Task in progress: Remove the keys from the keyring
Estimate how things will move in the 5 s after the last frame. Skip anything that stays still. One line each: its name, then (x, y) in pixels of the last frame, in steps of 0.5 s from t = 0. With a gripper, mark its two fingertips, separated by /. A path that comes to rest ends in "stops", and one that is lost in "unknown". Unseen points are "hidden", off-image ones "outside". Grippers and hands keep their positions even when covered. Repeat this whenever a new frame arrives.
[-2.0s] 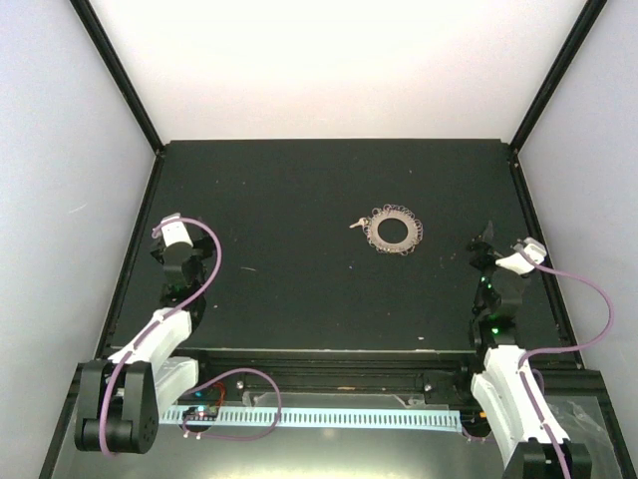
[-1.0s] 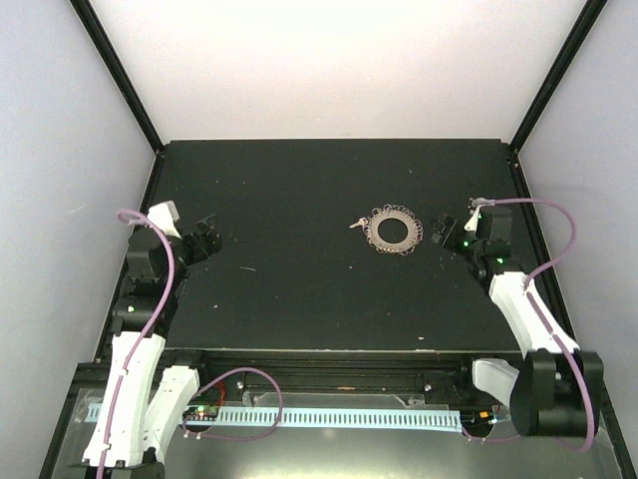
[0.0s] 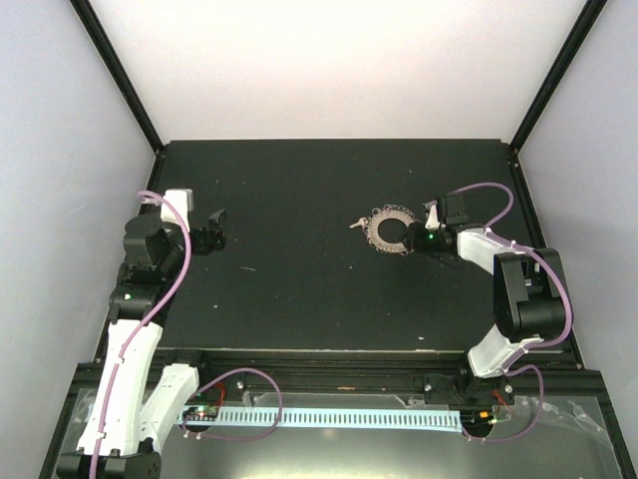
metal disc keyring with small split rings: (393, 231) (393, 231) (393, 231) (393, 230) (391, 229) (384, 227) (372, 227) (355, 228) (357, 227) (354, 225) (345, 198)
small silver key: (359, 224) (359, 224) (359, 224) (359, 224) (359, 224) (357, 243) (348, 252) (334, 258) (345, 261) (350, 272) (334, 244)
left gripper: (225, 210)/(225, 233) (225, 210)/(225, 233) (226, 212)/(225, 235) (226, 212)/(225, 235) (226, 212)/(225, 235) (245, 214)/(263, 235) (276, 221)/(300, 243) (323, 232)/(346, 255) (327, 238)/(330, 242) (328, 238)/(330, 241) (321, 216)/(323, 219)
right gripper: (410, 225)/(404, 242) (411, 228)/(405, 243) (411, 229)/(405, 243) (410, 231)/(407, 241) (412, 229)/(409, 237) (404, 214)/(403, 219) (390, 206)/(390, 210) (368, 197)/(368, 201) (367, 194)/(366, 200) (387, 200)/(373, 214) (372, 235)/(359, 248)

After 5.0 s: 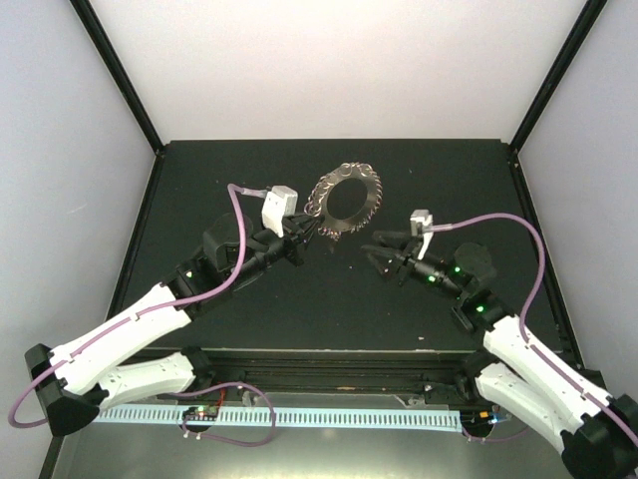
metal disc keyring with small split rings: (345, 199) (346, 195) (349, 199) (351, 201) (343, 206) (345, 225) (344, 290) (346, 282) (340, 274) (342, 293) (345, 289)
small silver key: (333, 243) (348, 248) (331, 245) (335, 255) (343, 262) (351, 268) (352, 270) (350, 274) (350, 277) stops
left gripper: (321, 217)/(323, 220) (322, 213)/(324, 216) (324, 216)/(326, 219) (326, 218)/(328, 221) (320, 222)/(322, 225) (323, 238)/(324, 242) (315, 243)/(317, 248) (331, 250)/(336, 269) (336, 259)/(339, 273) (345, 264)/(345, 268) (345, 264)/(345, 267)
right gripper: (374, 235)/(361, 247) (352, 240)/(339, 257) (344, 240)/(336, 249) (343, 241)/(340, 245) (347, 248)/(345, 251) (353, 253)/(351, 256) (353, 253)/(351, 257) (346, 257)/(346, 261) (347, 261)/(347, 264) stops

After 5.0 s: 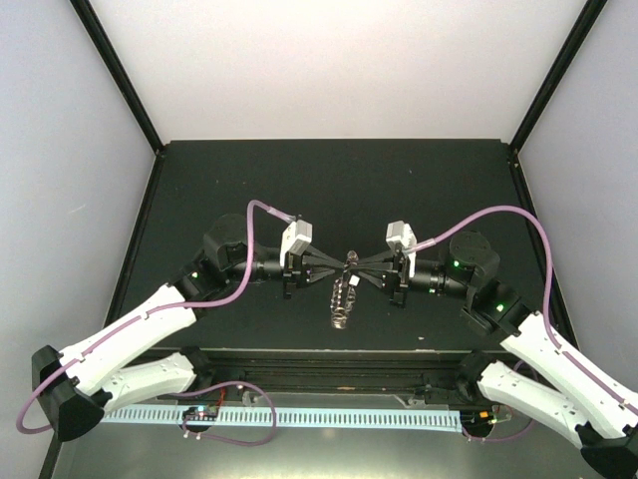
metal disc keyring with small split rings: (345, 289) (338, 286) (339, 289) (340, 290) (340, 290) (341, 301) (337, 303) (333, 301) (336, 305) (341, 304) (344, 304)
small silver key: (352, 281) (349, 283) (350, 285) (350, 286) (350, 286) (352, 297) (349, 299) (345, 296) (346, 297) (353, 295) (356, 294)
left gripper: (345, 264)/(345, 267) (341, 264)/(341, 267) (341, 265)/(341, 268) (341, 265)/(341, 268) (342, 265)/(342, 268) (341, 277)/(341, 280) (337, 281)/(337, 284) (333, 280)/(333, 284) (336, 283)/(336, 286) (340, 283)/(340, 286) (345, 284)/(345, 287)
right gripper: (350, 264)/(350, 268) (347, 264)/(347, 268) (349, 266)/(349, 270) (350, 267)/(350, 270) (350, 266)/(350, 270) (351, 278)/(351, 282) (345, 280)/(346, 284) (339, 277)/(340, 281) (339, 278)/(340, 282) (345, 277)/(346, 280) (348, 275)/(349, 279)

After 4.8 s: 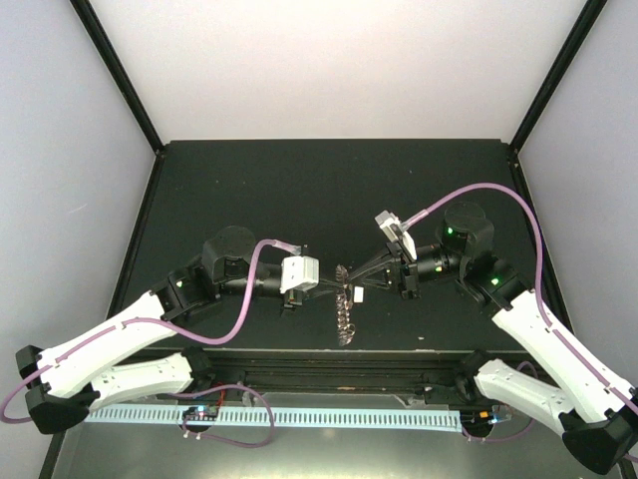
metal disc keyring with small split rings: (344, 305) (344, 302) (343, 294) (344, 290) (352, 304) (359, 315) (359, 316) (356, 319) (356, 318) (357, 324) (354, 317)
small silver key: (356, 295) (356, 293) (349, 287) (347, 286) (355, 295) (360, 304) stops
left gripper: (344, 284)/(344, 287) (347, 282)/(347, 285) (341, 271)/(343, 283) (319, 261)/(327, 299) (320, 254)/(327, 304) (345, 272)/(344, 307) (354, 289)/(352, 309) (356, 292)/(354, 308) (356, 293)/(354, 307) (355, 295)/(354, 303) (354, 289)/(353, 293)
right gripper: (348, 276)/(349, 280) (349, 273)/(350, 277) (344, 268)/(345, 272) (343, 265)/(344, 269) (349, 276)/(351, 280) (354, 285)/(356, 289) stops

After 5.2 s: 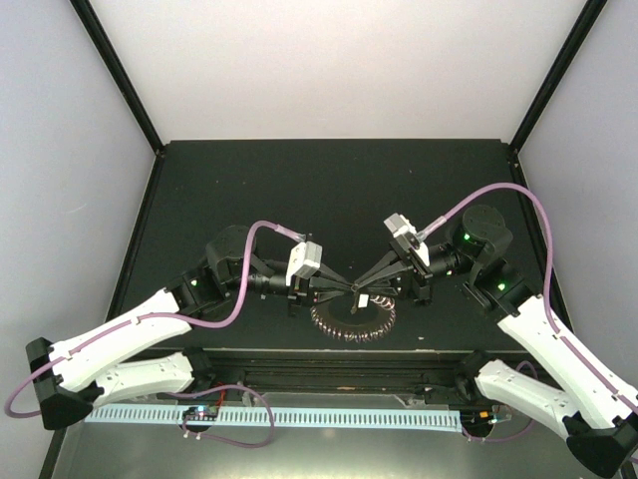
metal disc keyring with small split rings: (353, 312) (349, 301) (340, 293) (333, 279) (337, 302) (336, 334) (331, 351) (331, 354) (330, 355) (332, 354) (338, 347)
small silver key: (359, 302) (351, 285) (341, 274) (339, 260) (333, 292) (334, 320) (334, 334) (332, 337) (330, 337) (329, 336) (324, 336)
left gripper: (353, 286)/(353, 289) (347, 273)/(347, 278) (337, 265)/(337, 269) (332, 252)/(332, 255) (334, 276)/(333, 279) (338, 304)/(336, 307) (338, 317)/(335, 321) (338, 321)/(335, 325) (336, 321)/(333, 325) (338, 319)/(333, 325) (342, 307)/(324, 322)
right gripper: (354, 283)/(356, 287) (348, 266)/(349, 270) (337, 257)/(338, 264) (342, 251)/(340, 279) (366, 239)/(360, 271) (350, 266)/(354, 289) (338, 291)/(348, 309) (334, 308)/(340, 320) (336, 315)/(339, 322) stops

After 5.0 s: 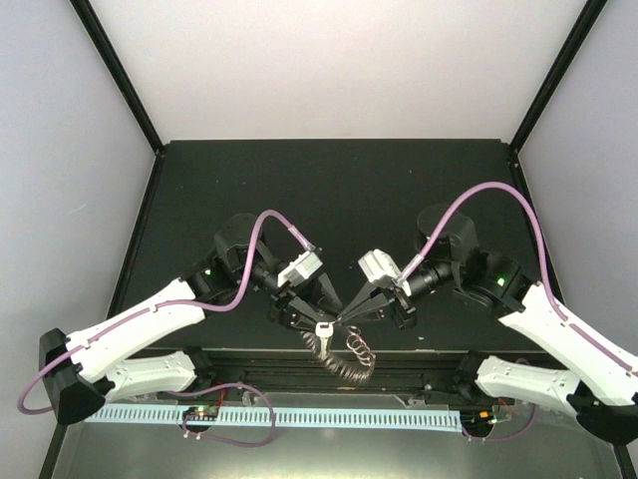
metal disc keyring with small split rings: (338, 346) (344, 314) (334, 298) (343, 294) (345, 305) (344, 311) (344, 305) (346, 295) (349, 283) stops
small silver key: (324, 336) (334, 316) (332, 291) (334, 290) (334, 290) (336, 291) (336, 287) (339, 278) (344, 273) stops
left gripper: (342, 306)/(324, 321) (346, 282)/(326, 312) (335, 259)/(332, 291) (333, 262)/(332, 283) (336, 273)/(334, 285) (338, 278)/(337, 283) (340, 275)/(339, 278) (340, 267)/(340, 270) (343, 262)/(343, 265) stops
right gripper: (337, 318)/(339, 321) (336, 301)/(338, 304) (333, 278)/(334, 281) (335, 277)/(336, 280) (337, 277)/(338, 281) (339, 278)/(340, 282) (342, 274)/(341, 278) (344, 266)/(343, 269) (347, 256)/(346, 260) (349, 251)/(348, 255) (353, 253)/(352, 257)

